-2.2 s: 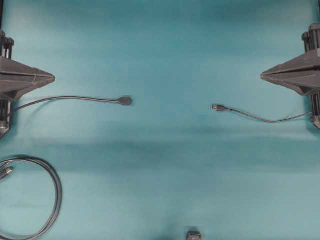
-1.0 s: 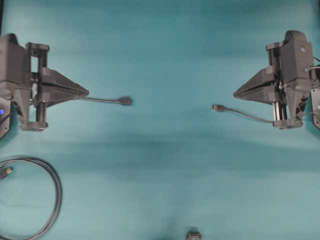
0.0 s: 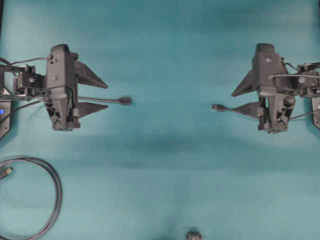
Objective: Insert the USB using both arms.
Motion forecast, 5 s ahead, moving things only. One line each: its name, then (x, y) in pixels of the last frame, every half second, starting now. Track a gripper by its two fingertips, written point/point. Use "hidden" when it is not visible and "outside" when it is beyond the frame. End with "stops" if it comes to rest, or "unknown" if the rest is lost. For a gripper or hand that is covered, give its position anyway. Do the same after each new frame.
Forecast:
robot's left gripper: (104, 91)/(104, 121) (112, 92)/(112, 121) (111, 93)/(112, 122) (110, 94)/(111, 122) (110, 94)/(111, 122) (110, 94)/(111, 122) (109, 94)/(110, 122) (109, 95)/(110, 123) (116, 98)/(117, 124) (120, 94)/(122, 120) (125, 95)/(127, 121)
robot's right gripper: (232, 120)/(232, 99) (224, 124)/(225, 105) (215, 123)/(216, 105) (218, 119)/(221, 102) (220, 120)/(223, 102) (219, 121)/(223, 103) (217, 124)/(221, 107) (217, 124)/(220, 112) (218, 125)/(220, 113) (220, 125)/(221, 117) (220, 127)/(221, 119)

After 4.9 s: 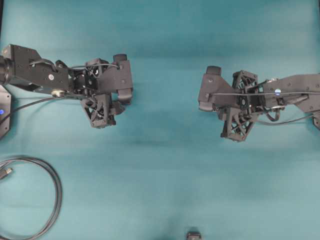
black female USB cable connector: (125, 101) (125, 101) (125, 101) (123, 105) (121, 113) (120, 122) (120, 133) (124, 139) (136, 141) (149, 139) (162, 131)
black USB plug with metal tip: (219, 110) (219, 112) (220, 117) (221, 115) (221, 115) (222, 107) (222, 97) (220, 95) (216, 108) (207, 117) (199, 121)
robot's left gripper: (124, 95)/(127, 121) (125, 98)/(126, 116) (124, 100)/(125, 115) (124, 105)/(125, 114) (122, 116)/(122, 124) (116, 122)/(117, 130) (111, 135)/(113, 142) (114, 158)/(113, 162) (122, 162)/(120, 163) (141, 152)/(139, 152) (157, 147)/(156, 147)
robot's right gripper: (220, 127)/(221, 119) (219, 128)/(220, 120) (219, 129)/(220, 121) (221, 128)/(223, 120) (221, 128)/(222, 119) (224, 116)/(225, 106) (222, 107)/(222, 97) (226, 105)/(227, 95) (224, 120)/(222, 113) (208, 132)/(206, 127) (202, 134)/(200, 131)

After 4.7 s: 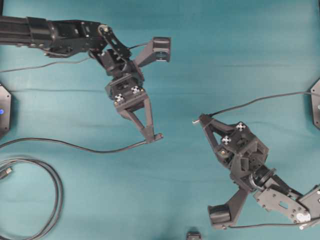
black female USB cable connector: (155, 138) (167, 125) (169, 131) (170, 134) (171, 134) (172, 134) (173, 132) (176, 125) (180, 119) stops
black USB plug with metal tip: (201, 119) (198, 122) (193, 123) (190, 125) (188, 127) (186, 128) (187, 126) (189, 120) (191, 115) stops
robot's left gripper: (149, 151)/(147, 150) (162, 137)/(161, 136) (164, 141)/(164, 140) (164, 148)/(163, 147) (165, 147)/(164, 146) (168, 147)/(167, 146) (169, 143)/(168, 142) (173, 140)/(173, 139) (179, 128)/(179, 127) stops
robot's right gripper: (204, 132)/(202, 129) (201, 135)/(200, 131) (197, 136)/(195, 133) (194, 137)/(192, 134) (191, 139)/(189, 136) (189, 140)/(187, 138) (189, 139)/(186, 137) (188, 137)/(186, 135) (188, 133)/(186, 130) stops

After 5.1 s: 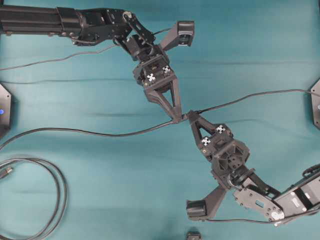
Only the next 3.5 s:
black female USB cable connector: (181, 118) (182, 120) (175, 117) (170, 118) (168, 124) (165, 124) (162, 124) (160, 124)
black USB plug with metal tip: (190, 115) (192, 117) (186, 113) (182, 115) (179, 123) (176, 123) (173, 123) (170, 124)
robot's left gripper: (180, 128)/(180, 127) (181, 131)/(181, 130) (172, 128)/(173, 127) (169, 117)/(170, 121) (173, 128)/(174, 135) (162, 129)/(162, 136) (163, 128)/(163, 137) (167, 115)/(165, 143)
robot's right gripper: (187, 133)/(185, 130) (189, 136)/(184, 126) (199, 140)/(196, 127) (214, 130)/(226, 102) (234, 105)/(260, 71) (239, 88)/(268, 54) (239, 86)/(268, 53) (246, 83)/(275, 49)

